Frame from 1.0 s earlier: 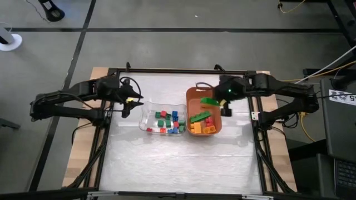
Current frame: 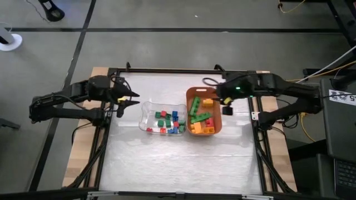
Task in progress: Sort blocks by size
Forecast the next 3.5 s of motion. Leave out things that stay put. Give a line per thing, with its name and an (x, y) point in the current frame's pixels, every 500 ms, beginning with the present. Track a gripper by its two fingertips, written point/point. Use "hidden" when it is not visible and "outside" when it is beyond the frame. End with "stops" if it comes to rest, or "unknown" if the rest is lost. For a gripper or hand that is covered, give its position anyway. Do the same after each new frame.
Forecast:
robot's left gripper: (139, 97)/(140, 102) (139, 101)/(139, 106) (137, 104)/(137, 108) (142, 106)/(142, 111) stops
robot's right gripper: (211, 99)/(211, 94) (220, 104)/(221, 100) (227, 109)/(227, 105) (224, 112)/(225, 108) (224, 108)/(225, 104) stops

